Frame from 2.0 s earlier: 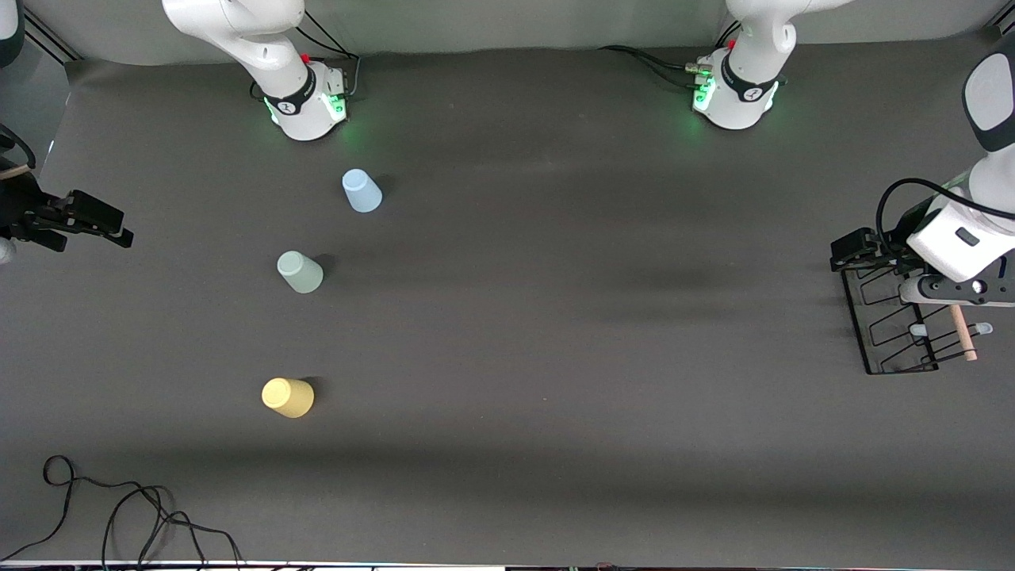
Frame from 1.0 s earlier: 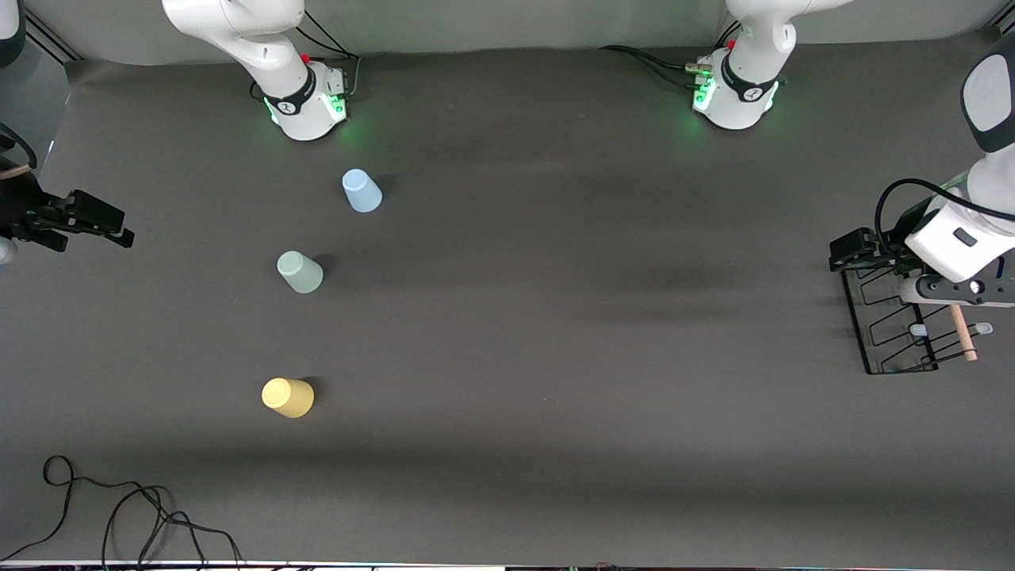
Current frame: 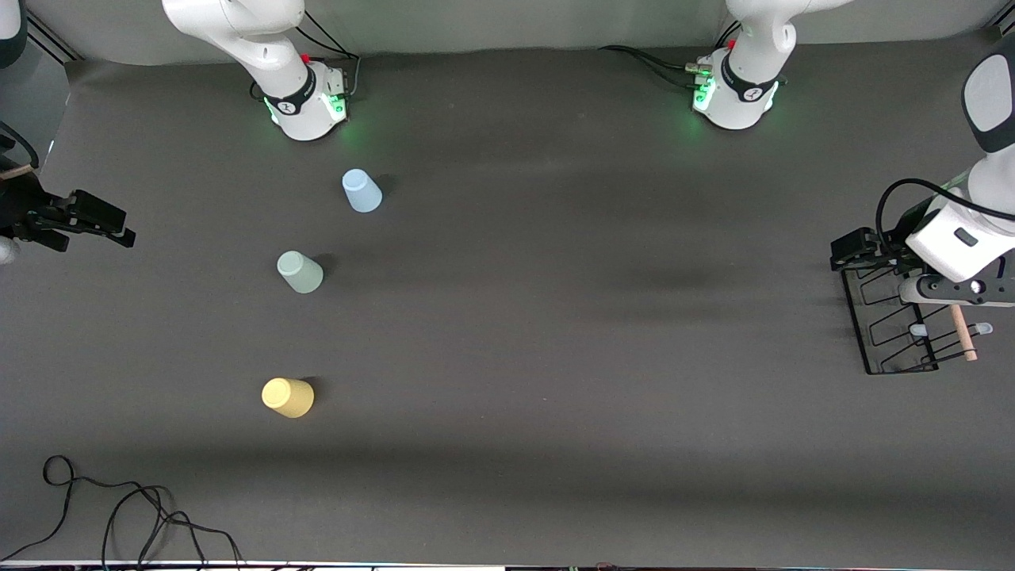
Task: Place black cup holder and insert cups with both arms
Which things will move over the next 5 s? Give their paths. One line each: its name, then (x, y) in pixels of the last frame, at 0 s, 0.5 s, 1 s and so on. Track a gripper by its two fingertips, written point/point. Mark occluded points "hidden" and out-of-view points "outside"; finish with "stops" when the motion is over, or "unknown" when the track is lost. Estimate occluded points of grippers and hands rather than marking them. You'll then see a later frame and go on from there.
black wire cup holder with wooden handle: (910, 308) (910, 308) (910, 308) (910, 308) (910, 308) (911, 310) (853, 312) (752, 307) (630, 295) (512, 282) (501, 281)
robot's left gripper: (838, 265)/(898, 267) (918, 259)/(981, 264) (950, 282)/(1006, 289) (933, 302)/(982, 309) (935, 308)/(953, 311) (941, 310)/(950, 312) (901, 309)/(910, 310) (758, 313)/(768, 313) (613, 300)/(622, 299) (502, 274)/(510, 273) (466, 279)/(486, 280)

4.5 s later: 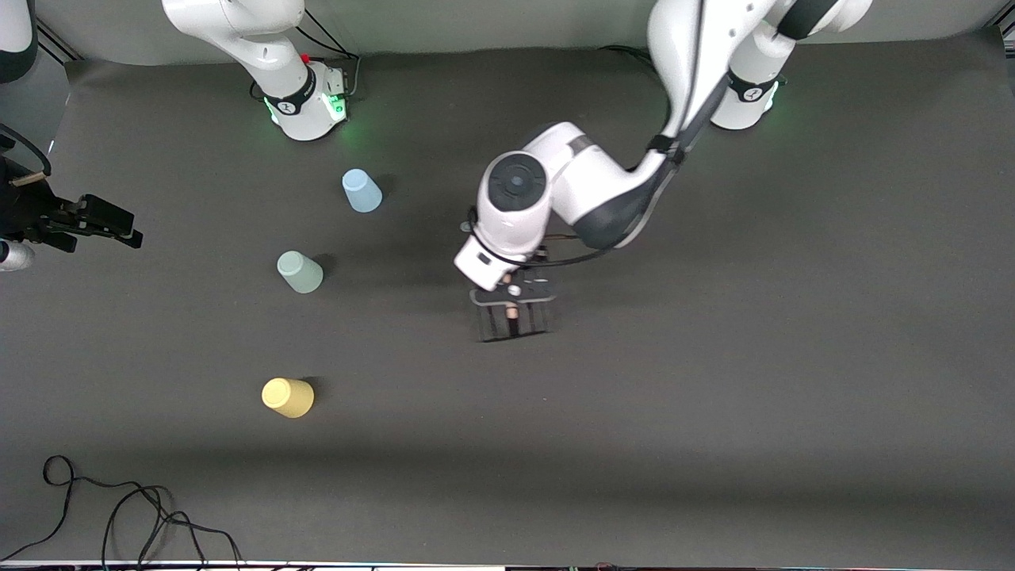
black wire cup holder with wooden handle: (512, 282) (501, 281) (490, 280) stops
pale green cup: (300, 271) (300, 271) (300, 271) (300, 271) (300, 271) (300, 271) (296, 272) (277, 268) (232, 223) (300, 198) (411, 191)
robot's left gripper: (504, 275)/(513, 274) (467, 279)/(486, 279) (507, 286)/(559, 285) (709, 246)/(773, 247) (842, 237)/(906, 234) (826, 246)/(887, 246) (841, 244)/(903, 245) stops
robot's right gripper: (77, 246)/(137, 242) (77, 246)/(137, 243) (118, 243)/(175, 238) (179, 220)/(230, 214) (242, 262)/(285, 258) (264, 273)/(304, 270) (273, 271)/(309, 268) (265, 272)/(294, 269) (192, 216)/(227, 217) (289, 184)/(318, 200) (407, 178)/(426, 206)

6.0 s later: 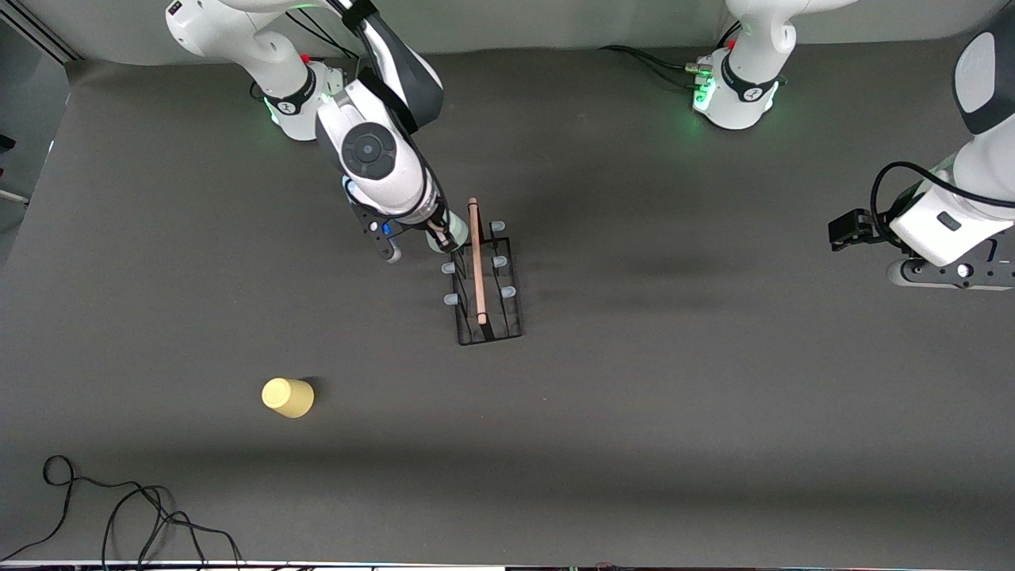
yellow cup: (289, 397) (289, 397) (289, 397) (289, 397) (289, 397) (289, 397) (289, 397) (289, 397) (284, 398) (231, 373) (271, 320)
robot's right gripper: (434, 216)/(449, 242) (435, 215)/(454, 247) (409, 191)/(434, 234) (294, 240)/(339, 271) (135, 312)/(193, 319) (159, 383)/(215, 382) (216, 405)/(264, 403) (256, 400)/(299, 399) (264, 393)/(298, 393) (222, 380)/(256, 382) (216, 297)/(249, 315)

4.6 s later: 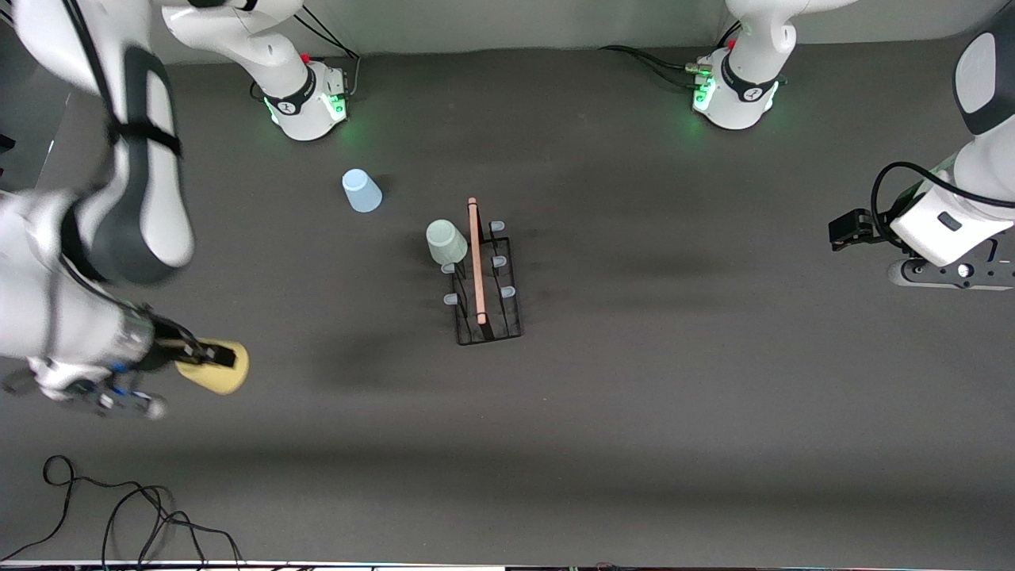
yellow cup: (214, 365) (290, 306) (375, 288) (437, 292) (446, 303) (454, 303) stops
robot's right gripper: (198, 360)/(234, 364) (254, 286)/(285, 308) (401, 250)/(424, 280) (428, 279)/(446, 308) (440, 283)/(457, 310) (447, 287)/(464, 315) (432, 266)/(457, 307) (371, 193)/(408, 236) (231, 208)/(283, 235) (102, 224)/(160, 228) (74, 241)/(136, 237)

